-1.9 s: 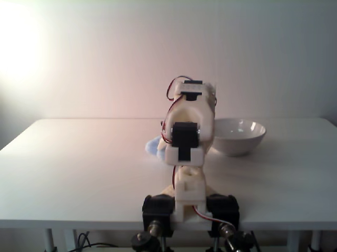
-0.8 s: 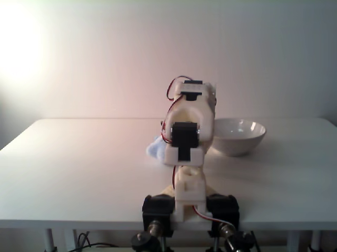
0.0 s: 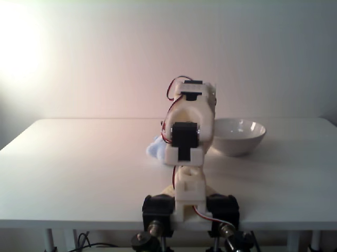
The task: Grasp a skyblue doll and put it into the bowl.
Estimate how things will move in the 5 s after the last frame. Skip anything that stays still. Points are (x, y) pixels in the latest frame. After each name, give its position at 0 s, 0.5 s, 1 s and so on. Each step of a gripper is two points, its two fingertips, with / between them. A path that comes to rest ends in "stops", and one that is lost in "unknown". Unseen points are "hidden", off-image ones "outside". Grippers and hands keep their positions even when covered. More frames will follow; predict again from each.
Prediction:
white robot gripper: (170, 155)/(202, 159) (170, 155)/(202, 159) (165, 153)/(202, 159) (150, 133)/(199, 152) (141, 119)/(193, 141) (140, 100)/(193, 120) (141, 115)/(190, 122) (143, 135)/(187, 140) (143, 149)/(185, 153) (149, 152)/(184, 155) (156, 152)/(183, 155)

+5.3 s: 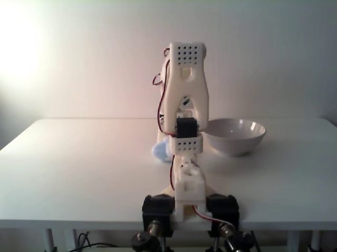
sky-blue plush doll: (171, 149) (174, 129) (176, 109) (190, 92) (215, 89) (233, 101) (234, 104) (232, 112) (230, 131) (229, 133) (229, 133)
white robot gripper: (161, 152)/(183, 154) (163, 133)/(184, 134) (166, 113)/(186, 113) (180, 93)/(200, 94) (207, 90)/(227, 91) (225, 101)/(245, 101) (225, 104)/(246, 105) (215, 98)/(246, 104) (203, 93)/(246, 104) (212, 91)/(243, 97) (217, 82)/(227, 82)

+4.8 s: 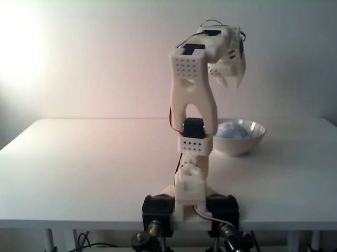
white robot gripper: (226, 88)/(237, 88) (204, 75)/(211, 75) (190, 78)/(195, 78) (188, 108)/(193, 108) (186, 137)/(191, 137) (186, 148)/(191, 148) (186, 155)/(191, 155) (186, 159)/(191, 159) stops

